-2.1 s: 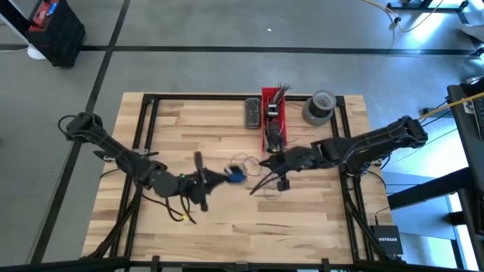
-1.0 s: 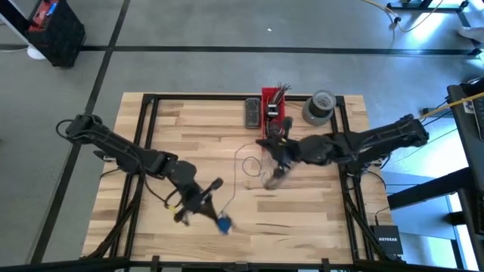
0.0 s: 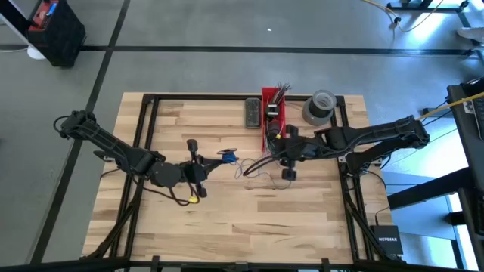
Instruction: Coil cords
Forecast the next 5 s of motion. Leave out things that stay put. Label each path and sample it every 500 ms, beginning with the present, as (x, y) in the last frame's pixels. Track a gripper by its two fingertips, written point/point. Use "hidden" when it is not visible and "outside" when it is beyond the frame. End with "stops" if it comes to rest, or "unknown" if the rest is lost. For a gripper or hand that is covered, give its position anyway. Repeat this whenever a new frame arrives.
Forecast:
blue wire spool: (228, 156) (228, 157) (228, 157) (228, 156) (228, 156) (230, 162) (232, 191) (234, 182) (226, 165) (224, 163) (222, 162)
robot's left gripper: (222, 162)/(222, 162) (222, 162)/(222, 162) (222, 161)/(222, 161) (222, 161)/(222, 161) (222, 161)/(222, 161) (223, 167)/(223, 167) (219, 199)/(219, 200) (227, 185)/(227, 186) (219, 169)/(219, 170) (223, 196)/(222, 197) (219, 205)/(219, 206)
robot's right gripper: (274, 157)/(274, 151) (249, 167)/(249, 160) (239, 174)/(238, 168) (239, 178)/(238, 174) (237, 176)/(236, 172) (234, 175)/(234, 175) (236, 168)/(236, 168) (241, 170)/(241, 170) (261, 170)/(261, 170) (252, 161)/(252, 161) (251, 155)/(251, 155)

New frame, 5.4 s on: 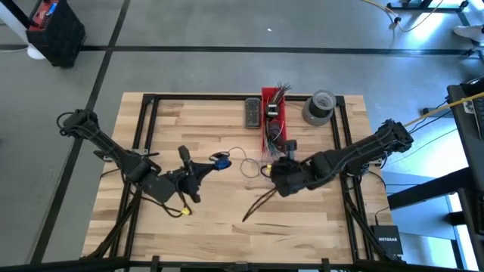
blue wire spool: (221, 161) (225, 159) (228, 167) (228, 167) (228, 172) (231, 187) (232, 199) (224, 181) (221, 156) (226, 162) (226, 162)
robot's left gripper: (215, 166)/(215, 166) (218, 164)/(218, 165) (220, 170)/(220, 171) (220, 170)/(220, 171) (220, 173)/(220, 174) (223, 182)/(223, 183) (221, 212)/(220, 212) (217, 174)/(217, 174) (216, 157)/(216, 158) (219, 166)/(219, 166) (220, 166)/(220, 166)
robot's right gripper: (274, 161)/(274, 161) (273, 168)/(274, 159) (244, 164)/(246, 155) (239, 165)/(241, 156) (243, 157)/(243, 155) (243, 169)/(243, 169) (239, 144)/(239, 144) (256, 161)/(256, 161) (276, 166)/(276, 165) (268, 158)/(270, 148) (267, 164)/(268, 153)

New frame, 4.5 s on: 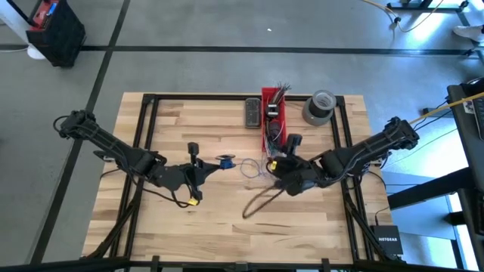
blue wire spool: (226, 162) (226, 162) (226, 162) (226, 161) (226, 160) (226, 161) (228, 168) (230, 180) (232, 186) (229, 166) (232, 202)
robot's left gripper: (219, 166)/(219, 166) (220, 166)/(220, 166) (220, 166)/(220, 166) (220, 166)/(220, 166) (220, 164)/(220, 165) (220, 164)/(220, 165) (221, 177)/(221, 177) (226, 199)/(226, 199) (222, 181)/(222, 181) (221, 170)/(221, 170) (229, 204)/(229, 204)
robot's right gripper: (268, 158)/(270, 148) (267, 164)/(268, 153) (272, 179)/(270, 167) (286, 185)/(285, 174) (257, 183)/(255, 170) (242, 178)/(242, 167) (241, 168)/(241, 167) (229, 171)/(229, 170) (246, 168)/(246, 168) (259, 168)/(259, 168) (236, 163)/(236, 163)

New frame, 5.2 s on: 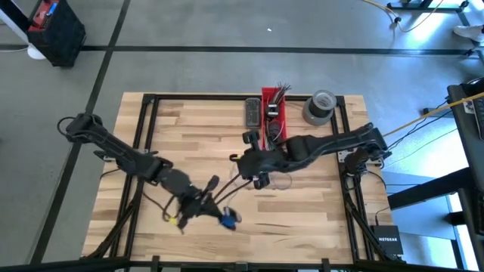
blue wire spool: (230, 219) (223, 182) (254, 195) (265, 193) (264, 195) (263, 200) (261, 202) (261, 204) (260, 201) (259, 190) (258, 179)
robot's left gripper: (222, 216)/(222, 216) (214, 182)/(214, 183) (216, 172)/(216, 172) (220, 171)/(220, 171) (231, 168)/(231, 168) (239, 166)/(239, 174) (244, 180)/(242, 190) (251, 191)/(249, 202) (255, 196)/(253, 203) (255, 190)/(255, 190) (257, 174)/(257, 174)
robot's right gripper: (239, 159)/(239, 158) (267, 162)/(267, 162) (289, 165)/(290, 160) (290, 158)/(294, 149) (280, 162)/(283, 152) (271, 166)/(274, 157) (270, 166)/(273, 158) (270, 166)/(273, 157) (269, 167)/(272, 158) (268, 167)/(271, 159) (265, 169)/(266, 160)

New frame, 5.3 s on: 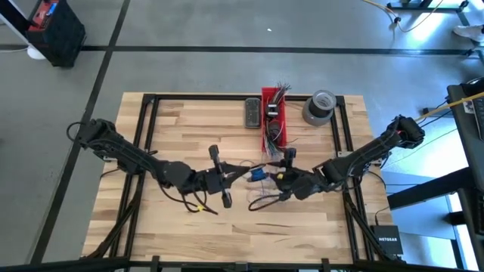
blue wire spool: (257, 173) (248, 172) (239, 176) (233, 179) (233, 169) (234, 169) (233, 177) (239, 164) (250, 176) (253, 182) (253, 185)
robot's left gripper: (249, 168)/(249, 168) (236, 162)/(236, 163) (233, 170)/(233, 170) (224, 188)/(224, 189) (227, 159)/(227, 159) (224, 177)/(224, 177) (224, 174)/(224, 175) (231, 161)/(231, 162) (243, 179)/(243, 179) (249, 173)/(249, 173) (247, 183)/(247, 183)
robot's right gripper: (266, 171)/(267, 162) (282, 170)/(283, 160) (291, 165)/(293, 157) (296, 142)/(302, 135) (298, 123)/(305, 117) (296, 137)/(300, 129) (293, 129)/(298, 121) (279, 140)/(283, 132) (268, 142)/(271, 134) (260, 153)/(261, 145) (255, 146)/(257, 137)

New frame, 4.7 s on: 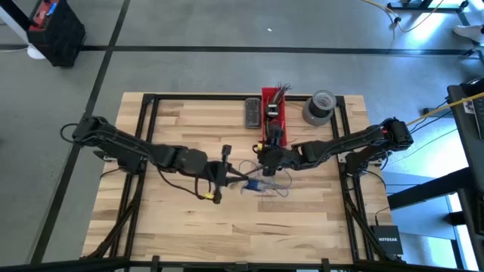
blue wire spool: (253, 184) (253, 186) (253, 188) (251, 184) (251, 184) (251, 184) (252, 184) (251, 165) (249, 144) (246, 144) (245, 149)
robot's left gripper: (248, 176)/(248, 177) (246, 183)/(246, 183) (249, 185)/(249, 185) (247, 181)/(245, 185) (225, 162)/(226, 167) (230, 174)/(230, 180) (249, 179)/(247, 184) (251, 181)/(251, 181) (243, 141)/(243, 141) (238, 143)/(238, 143) (239, 149)/(239, 150)
robot's right gripper: (258, 151)/(259, 142) (256, 148)/(258, 139) (255, 159)/(255, 151) (254, 160)/(255, 152) (252, 157)/(253, 149) (270, 158)/(271, 149) (279, 162)/(280, 153) (276, 163)/(278, 154) (271, 170)/(272, 160) (255, 147)/(258, 137) (253, 151)/(255, 142)

